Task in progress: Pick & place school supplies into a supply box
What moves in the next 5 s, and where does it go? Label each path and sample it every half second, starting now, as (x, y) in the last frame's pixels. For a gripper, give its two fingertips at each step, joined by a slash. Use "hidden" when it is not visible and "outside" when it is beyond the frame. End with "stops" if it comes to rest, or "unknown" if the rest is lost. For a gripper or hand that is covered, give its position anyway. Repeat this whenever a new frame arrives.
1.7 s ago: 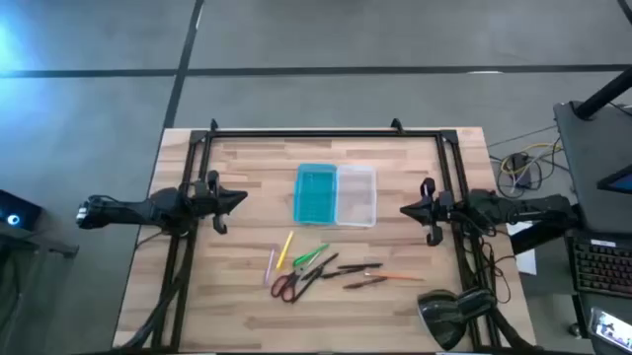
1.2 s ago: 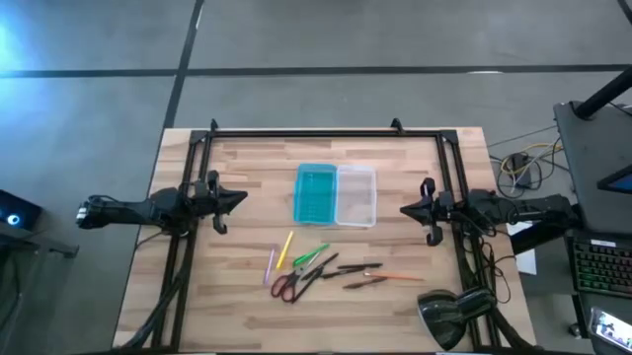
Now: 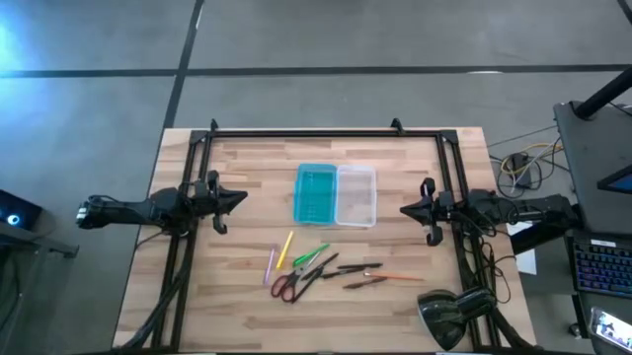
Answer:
orange pencil: (394, 276) (394, 276) (394, 276) (394, 276) (394, 276) (394, 276) (394, 276) (392, 275) (379, 245) (376, 250) (376, 251)
black pen: (360, 266) (360, 266) (360, 266) (360, 266) (360, 266) (360, 266) (360, 266) (360, 266) (348, 237) stops
robot's right gripper: (400, 210)/(400, 210) (418, 175)/(418, 175) (405, 179)/(405, 179) (391, 196)/(393, 194) (399, 246)/(399, 237) (410, 276)/(406, 267) (402, 279)/(401, 269) (396, 266)/(397, 261) (384, 243)/(384, 242) (382, 247)/(381, 243) (393, 238)/(398, 232)

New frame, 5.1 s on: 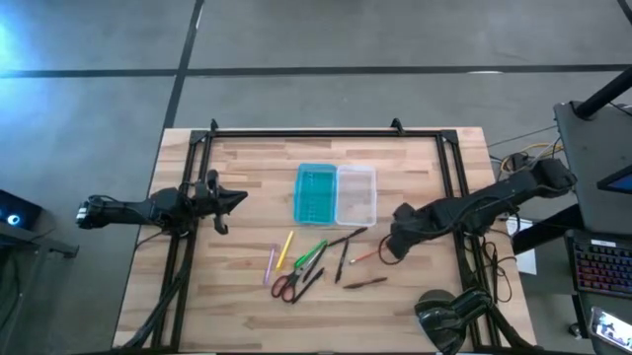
robot's left gripper: (249, 196)/(249, 196) (236, 171)/(236, 171) (257, 175)/(257, 175) (314, 194)/(314, 194) (341, 196)/(341, 196) (353, 212)/(353, 212) (350, 220)/(350, 220) (351, 247)/(353, 250) (353, 262)/(356, 266) (356, 254)/(360, 263) (354, 254)/(358, 263)
robot's right gripper: (401, 241)/(406, 236) (401, 242)/(406, 240) (407, 240)/(411, 238) (403, 242)/(404, 241) (398, 243)/(398, 243) (401, 244)/(401, 244) (401, 245)/(401, 245) (402, 248)/(402, 248) (401, 248)/(401, 248) (403, 244)/(403, 244) (402, 241)/(402, 241)

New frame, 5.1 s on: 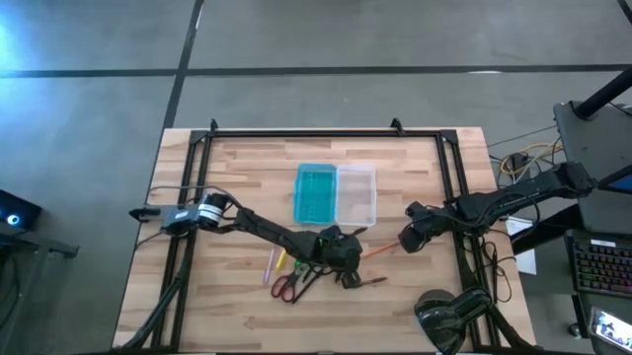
orange pencil: (377, 251) (377, 251) (377, 251) (377, 250) (378, 249) (379, 246) (378, 242) (373, 236) (369, 230) (366, 217) (362, 198)
robot's left gripper: (354, 253)/(358, 262) (357, 254)/(361, 262) (357, 254)/(361, 262) (357, 254)/(361, 262) (357, 253)/(362, 261) (359, 247)/(363, 255) (361, 249)/(362, 250) (359, 249)/(359, 250) (361, 245)/(362, 246) (363, 224)/(363, 224) (361, 207)/(361, 207)
robot's right gripper: (402, 240)/(402, 240) (404, 241)/(404, 241) (401, 242)/(401, 242) (401, 240)/(401, 240) (401, 240)/(401, 240) (401, 240)/(401, 240) (401, 240)/(401, 240) (399, 223)/(399, 223) (404, 206)/(404, 206) (408, 197)/(408, 197) (415, 191)/(415, 191)

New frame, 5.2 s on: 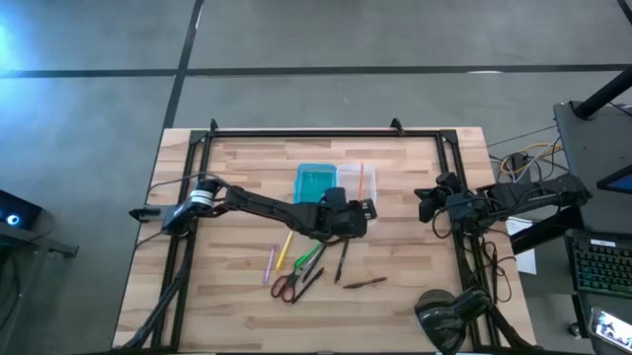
robot's left gripper: (360, 199)/(360, 199) (354, 191)/(355, 190) (353, 201)/(353, 201) (350, 204)/(350, 204) (351, 204)/(352, 204) (353, 199)/(358, 200) (362, 193)/(367, 196) (343, 209)/(348, 213) (327, 222)/(332, 225) (322, 235)/(327, 238) (318, 229)/(322, 231)
robot's right gripper: (415, 191)/(415, 191) (416, 191)/(416, 191) (416, 192)/(416, 192) (416, 192)/(416, 192) (416, 192)/(416, 192) (416, 192)/(416, 192) (398, 201)/(398, 201) (390, 208)/(390, 208) (386, 197)/(386, 197) (387, 200)/(387, 200) (377, 202)/(377, 202)

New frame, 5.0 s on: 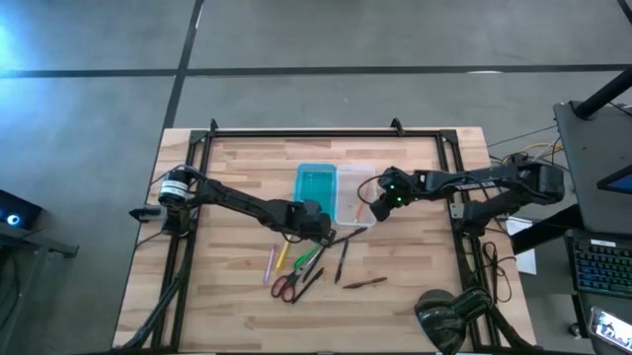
robot's left gripper: (318, 229)/(322, 231) (312, 223)/(317, 225) (294, 269)/(298, 273) (288, 293)/(293, 297) (280, 293)/(286, 296) (287, 287)/(292, 290) (287, 288)/(293, 291) (278, 284)/(287, 289) (275, 286)/(284, 290) stops
robot's right gripper: (377, 202)/(377, 202) (377, 190)/(377, 190) (386, 187)/(387, 187) (383, 193)/(388, 188) (382, 194)/(389, 187) (383, 196)/(390, 189) stops

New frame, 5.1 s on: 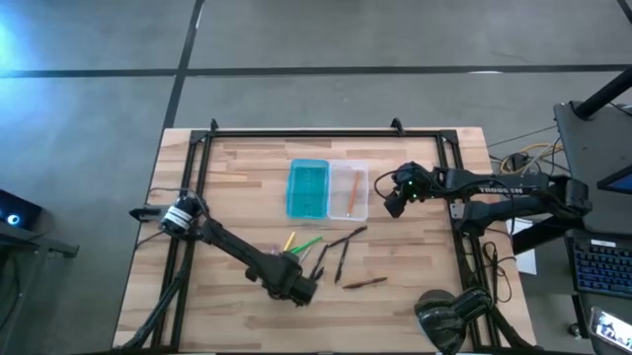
red-handled scissors: (290, 273) (304, 253) (342, 180) (348, 177) (348, 190) (344, 200) (342, 203) stops
robot's left gripper: (281, 286)/(284, 288) (299, 268)/(303, 269) (334, 200)/(337, 201) (347, 188)/(350, 189) (338, 209)/(341, 211) (332, 214)/(335, 215) (332, 213)/(337, 216) (315, 216)/(322, 221) (271, 248)/(280, 252) (267, 257)/(276, 258) (270, 256)/(279, 257)
robot's right gripper: (386, 197)/(393, 190) (389, 187)/(396, 180) (395, 177)/(403, 171) (398, 176)/(406, 170) (400, 178)/(408, 172) (400, 178)/(408, 173) (400, 179)/(409, 173) (401, 181)/(409, 175) stops

